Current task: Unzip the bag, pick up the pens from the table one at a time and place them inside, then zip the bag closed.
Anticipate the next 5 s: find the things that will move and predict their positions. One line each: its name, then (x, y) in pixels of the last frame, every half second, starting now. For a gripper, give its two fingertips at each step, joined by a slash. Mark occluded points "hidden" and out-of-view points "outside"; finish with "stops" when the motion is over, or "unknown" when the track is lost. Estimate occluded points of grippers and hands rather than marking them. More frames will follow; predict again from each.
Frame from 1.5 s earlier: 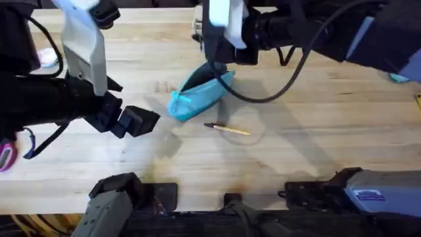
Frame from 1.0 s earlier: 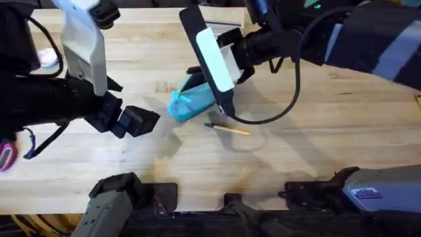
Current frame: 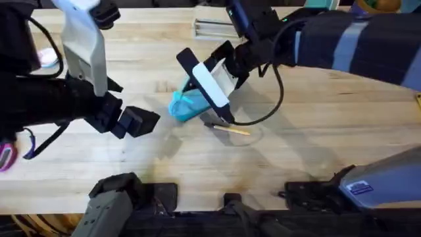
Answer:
robot's left gripper: (124, 88)/(154, 110) (124, 87)/(154, 109) (124, 87)/(154, 109) (124, 87)/(154, 109) (124, 87)/(154, 109) (124, 87)/(154, 109) (124, 87)/(154, 109) (122, 87)/(152, 109) (121, 87)/(152, 109) (126, 79)/(154, 106) (115, 72)/(146, 96)
robot's right gripper: (206, 80)/(206, 80) (202, 89)/(202, 89) (206, 99)/(185, 76) (207, 99)/(188, 74) (222, 89)/(212, 49) (242, 121)/(243, 83) (240, 124)/(254, 97) (236, 152)/(245, 123) (231, 148)/(240, 119) (229, 149)/(238, 121) (230, 140)/(234, 130)

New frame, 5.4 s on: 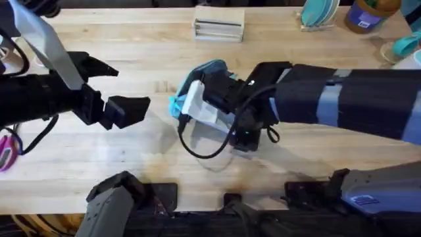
robot's left gripper: (119, 71)/(148, 94) (120, 70)/(149, 94) (130, 78)/(155, 107) (131, 76)/(155, 107) (131, 76)/(155, 107) (131, 76)/(155, 107) (131, 76)/(155, 107) (128, 79)/(153, 109) (141, 89)/(153, 119) (138, 93)/(145, 123) (148, 87)/(154, 117)
robot's right gripper: (242, 139)/(242, 139) (244, 100)/(244, 100) (221, 65)/(221, 65) (218, 72)/(218, 72) (213, 77)/(213, 77) (211, 90)/(199, 79) (212, 91)/(191, 70) (213, 78)/(203, 44) (220, 47)/(247, 17) (223, 50)/(258, 47) (195, 75)/(231, 74)

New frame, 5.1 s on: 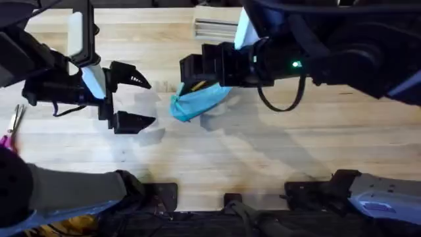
robot's left gripper: (151, 86)/(156, 116) (153, 86)/(158, 114) (153, 86)/(158, 114) (153, 86)/(158, 114) (153, 86)/(158, 114) (153, 86)/(158, 114) (153, 83)/(159, 111) (168, 83)/(171, 111) (171, 84)/(175, 109) (175, 89)/(176, 92) (175, 90)/(175, 90)
robot's right gripper: (193, 75)/(229, 76) (177, 89)/(210, 97) (167, 97)/(199, 106) (156, 92)/(186, 103) (165, 95)/(177, 99) (170, 98)/(170, 98) (172, 90)/(172, 90) (170, 82)/(170, 82) (170, 81)/(170, 81) (172, 79)/(173, 79) (175, 77)/(175, 77)

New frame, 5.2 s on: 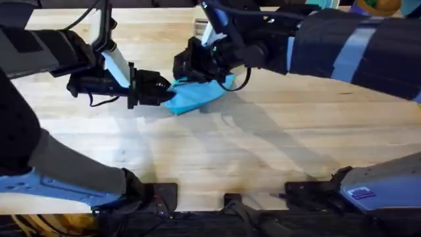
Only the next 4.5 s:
robot's left gripper: (175, 90)/(175, 90) (175, 90)/(175, 90) (175, 90)/(175, 91) (176, 91)/(176, 91) (176, 91)/(176, 91) (176, 91)/(176, 91) (176, 91)/(176, 91) (176, 91)/(176, 91) (174, 79)/(178, 104) (166, 73)/(170, 98)
robot's right gripper: (180, 75)/(180, 75) (202, 66)/(202, 66) (230, 51)/(230, 51) (247, 54)/(247, 54) (250, 73)/(250, 73) (249, 61)/(257, 63) (252, 34)/(281, 42) (268, 17)/(302, 25) stops

